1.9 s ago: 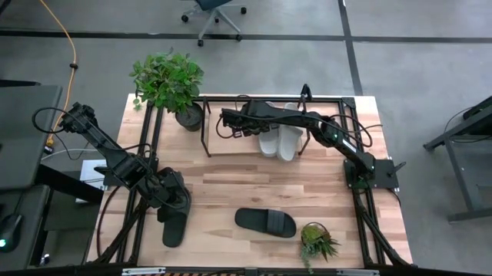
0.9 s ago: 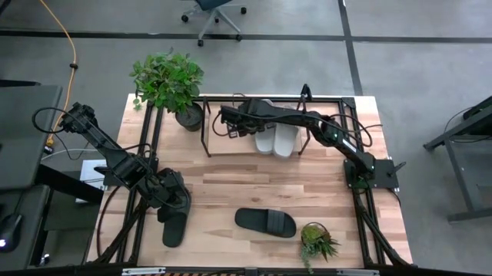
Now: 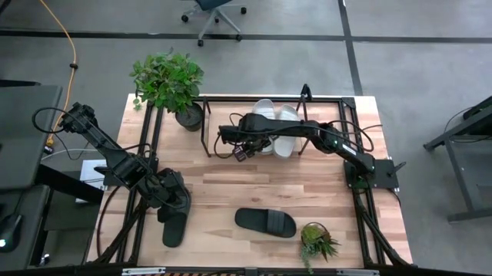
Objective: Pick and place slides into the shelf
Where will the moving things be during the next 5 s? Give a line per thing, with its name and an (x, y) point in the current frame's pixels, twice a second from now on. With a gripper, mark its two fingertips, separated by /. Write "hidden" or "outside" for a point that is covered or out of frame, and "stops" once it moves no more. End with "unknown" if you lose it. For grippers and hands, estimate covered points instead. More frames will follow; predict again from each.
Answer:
robot's right gripper: (254, 152)/(261, 148) (254, 152)/(260, 147) (254, 143)/(261, 138) (259, 130)/(267, 125) (263, 121)/(271, 117) (281, 100)/(291, 97) (274, 133)/(282, 131) (267, 149)/(273, 145) (262, 154)/(268, 150) (271, 155)/(278, 151) (271, 170)/(277, 165)

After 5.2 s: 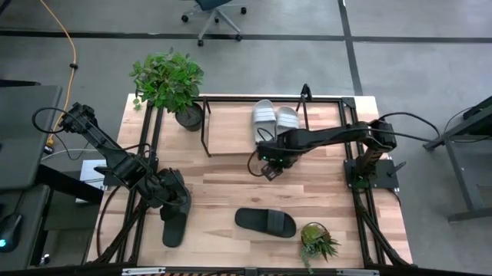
robot's right gripper: (276, 170)/(282, 165) (278, 175)/(284, 169) (282, 168)/(288, 163) (284, 166)/(290, 161) (256, 164)/(261, 159) (239, 134)/(245, 130) (239, 123)/(245, 119) (244, 124)/(249, 120) (247, 127)/(253, 123) (240, 123)/(246, 118) (245, 148)/(250, 141)

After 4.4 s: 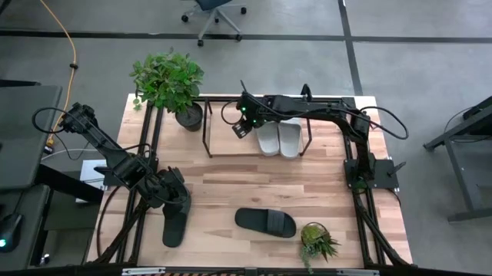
robot's right gripper: (241, 125)/(247, 121) (244, 137)/(249, 131) (251, 174)/(253, 166) (260, 190)/(259, 183) (267, 213)/(270, 205) (268, 216)/(275, 211) (256, 212)/(263, 207) (258, 216)/(265, 210) (261, 216)/(268, 210) (265, 222)/(271, 216) (266, 223)/(273, 217)

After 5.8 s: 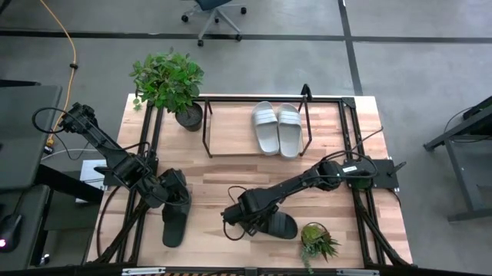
black slide sandal: (268, 222) (268, 222) (268, 222) (268, 222) (268, 222) (274, 225) (275, 226) (276, 226) (276, 226) (275, 219) (274, 211)
robot's right gripper: (265, 219)/(270, 214) (261, 210)/(266, 204) (262, 211)/(266, 205) (263, 213)/(266, 207) (263, 215)/(267, 209) (273, 214)/(276, 210) (269, 213)/(272, 208) (273, 215)/(276, 210) (279, 220)/(282, 215) (283, 220)/(284, 218) (279, 207)/(279, 206)

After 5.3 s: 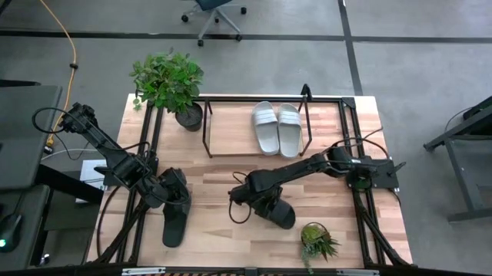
black slide sandal: (273, 207) (263, 184) (249, 159) (238, 142) (233, 132) (231, 128) (228, 127) (224, 130) (223, 128) (228, 130) (222, 136)
robot's right gripper: (277, 198)/(277, 198) (269, 180)/(269, 180) (252, 153)/(252, 153) (236, 125)/(236, 125) (231, 124)/(231, 124) (225, 121)/(225, 121) (218, 123)/(218, 123) (217, 126)/(216, 126) (218, 123)/(213, 121) (221, 128)/(216, 126) (218, 133)/(213, 131)

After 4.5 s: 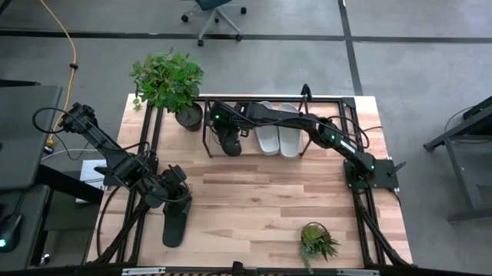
robot's left gripper: (192, 199)/(192, 199) (192, 199)/(192, 199) (192, 199)/(192, 199) (184, 206)/(184, 206) (195, 205)/(195, 205) (196, 205)/(197, 205) (199, 200)/(199, 200) (200, 195)/(200, 195) stops
robot's right gripper: (221, 128)/(216, 126) (218, 133)/(213, 131) (225, 128)/(222, 123) (234, 161)/(235, 155) (245, 159)/(249, 154) (263, 145)/(267, 140) (276, 126)/(280, 121) (275, 114)/(278, 110) (264, 112)/(266, 107) (250, 105)/(252, 100) (252, 116)/(253, 111)

